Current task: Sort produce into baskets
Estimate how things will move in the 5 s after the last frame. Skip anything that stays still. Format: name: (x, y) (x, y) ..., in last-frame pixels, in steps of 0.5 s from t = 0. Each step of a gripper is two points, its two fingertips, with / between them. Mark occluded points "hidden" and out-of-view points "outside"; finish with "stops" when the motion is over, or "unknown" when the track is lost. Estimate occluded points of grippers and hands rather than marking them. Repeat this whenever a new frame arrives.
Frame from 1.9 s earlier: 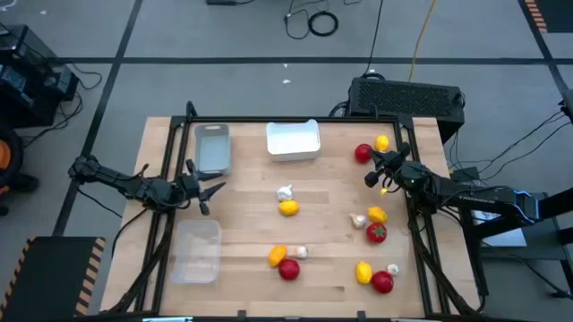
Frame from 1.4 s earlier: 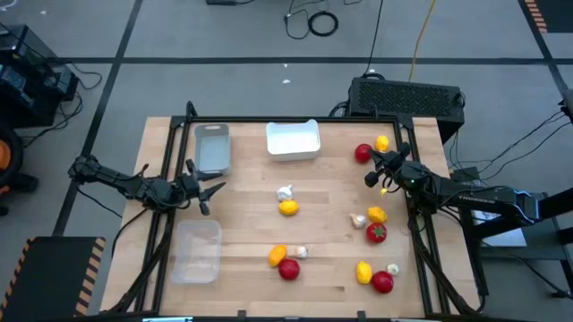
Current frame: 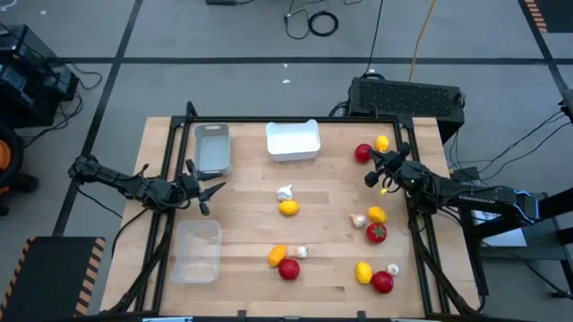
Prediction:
robot's left gripper: (223, 176)/(226, 184) (223, 176)/(226, 184) (223, 176)/(226, 184) (223, 176)/(226, 184) (206, 151)/(208, 158) (231, 150)/(233, 158) (258, 173)/(258, 182) (248, 162)/(249, 171) (250, 170)/(251, 179) (250, 173)/(251, 182) (257, 184)/(257, 193)
robot's right gripper: (368, 150)/(368, 150) (368, 150)/(368, 150) (368, 150)/(368, 150) (368, 148)/(368, 148) (366, 143)/(366, 143) (350, 147)/(350, 147) (300, 200)/(300, 200) (283, 212)/(283, 212) (283, 206)/(284, 197) (284, 212)/(284, 198) (285, 217)/(285, 204)

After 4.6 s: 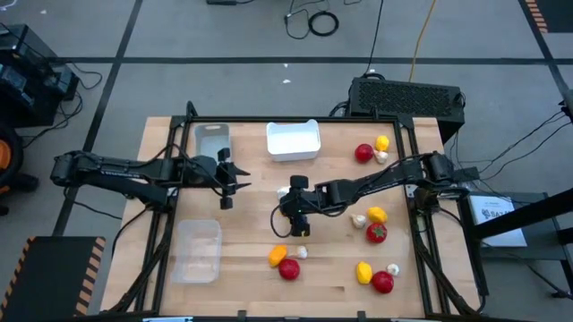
robot's left gripper: (250, 176)/(251, 185) (260, 184)/(260, 195) (248, 180)/(249, 194) (235, 171)/(237, 185) (235, 170)/(238, 184) (236, 170)/(238, 184) (235, 168)/(238, 182) (224, 153)/(230, 166) (221, 145)/(228, 157) (225, 146)/(232, 159) (227, 149)/(233, 163)
robot's right gripper: (284, 214)/(284, 201) (285, 216)/(285, 204) (286, 216)/(286, 203) (288, 215)/(289, 203) (290, 216)/(292, 204) (294, 218)/(297, 205) (299, 217)/(302, 204) (290, 176)/(294, 164) (293, 132)/(300, 123) (297, 134)/(307, 121) (349, 127)/(364, 118)

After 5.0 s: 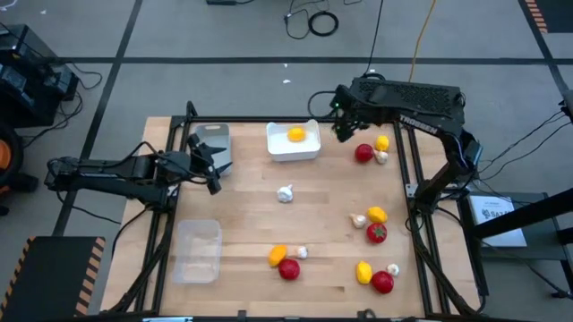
small yellow lemon: (381, 143) (381, 143) (381, 143) (381, 143) hidden hidden hidden hidden (300, 120) (296, 127) (296, 132)
robot's left gripper: (227, 149)/(233, 163) (228, 152)/(234, 165) (228, 152)/(234, 165) (228, 152)/(234, 165) (228, 152)/(234, 165) (228, 152)/(234, 165) (228, 152)/(234, 165) (226, 150)/(232, 163) (206, 137)/(217, 147) (212, 141)/(222, 151) (214, 142)/(223, 153)
robot's right gripper: (349, 127)/(364, 118) (371, 127)/(388, 122) (377, 129)/(393, 128) (374, 135)/(390, 135) (374, 141)/(390, 142) (372, 142)/(387, 145) (373, 142)/(382, 143) (353, 121)/(363, 121) (301, 119)/(309, 117) (290, 131)/(298, 127) (294, 138)/(305, 131)

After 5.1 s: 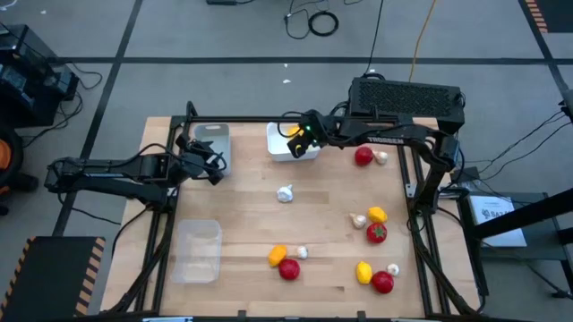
small yellow lemon: (296, 132) (300, 137) (303, 142) stops
robot's left gripper: (214, 142)/(223, 153) (225, 153)/(232, 165) (235, 158)/(241, 171) (251, 176)/(252, 191) (252, 176)/(252, 192) (251, 176)/(251, 192) (246, 192)/(246, 207) (243, 212)/(241, 227) stops
robot's right gripper: (294, 139)/(305, 132) (309, 173)/(317, 162) (329, 217)/(337, 204) (347, 237)/(354, 222) (355, 245)/(370, 236) (351, 252)/(368, 241) (352, 257)/(370, 247) (349, 262)/(368, 255) (353, 269)/(372, 262) (354, 278)/(371, 269) (351, 282)/(367, 273)

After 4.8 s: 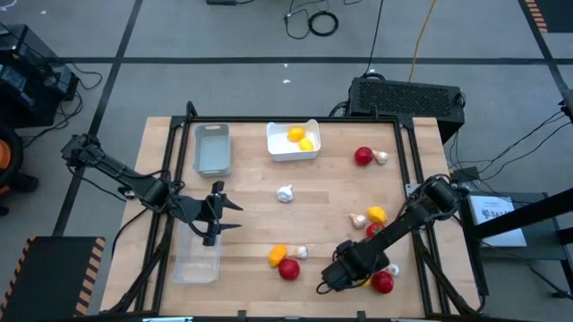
bright yellow lemon: (364, 275) (360, 276) (346, 264) (314, 221) (298, 181) (297, 151) stops
golden yellow lemon: (377, 215) (377, 215) hidden (377, 215) (377, 215) (377, 215) (377, 215) (377, 215) (377, 215) (378, 215) (366, 202)
robot's left gripper: (243, 210)/(241, 226) (243, 210)/(241, 225) (243, 210)/(241, 225) (243, 210)/(241, 225) (241, 196)/(242, 212) (240, 194)/(241, 210) (238, 195)/(240, 210) (238, 201)/(239, 216) stops
robot's right gripper: (352, 281)/(369, 272) (353, 280)/(363, 273) (342, 269)/(350, 262) (310, 229)/(317, 222) (287, 144)/(296, 140) (298, 137)/(311, 130) (327, 168)/(341, 158) (353, 200)/(368, 188) (371, 213)/(385, 202) (374, 218)/(388, 208) (375, 218)/(382, 213)

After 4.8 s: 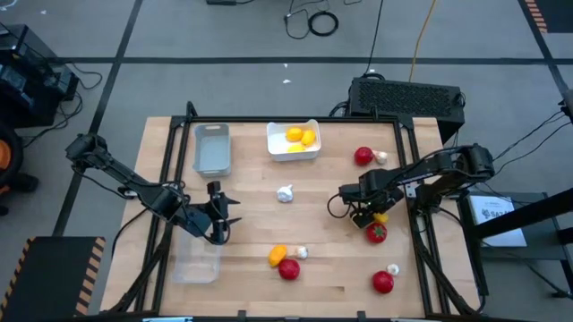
golden yellow lemon: (379, 216) (346, 182) (314, 149) (298, 144) (287, 145) (277, 143) stops
robot's left gripper: (240, 203)/(242, 218) (239, 200)/(241, 215) (239, 172)/(242, 186) (236, 142)/(243, 154) (245, 135)/(252, 147) (250, 150)/(256, 162) (267, 199)/(270, 211) (277, 240)/(278, 255) (275, 250)/(275, 264) stops
robot's right gripper: (373, 219)/(383, 212) (371, 206)/(378, 200) (314, 163)/(319, 155) (293, 132)/(297, 124) (288, 139)/(293, 130) (288, 151)/(294, 139) (310, 196)/(313, 179) (327, 209)/(332, 193) stops

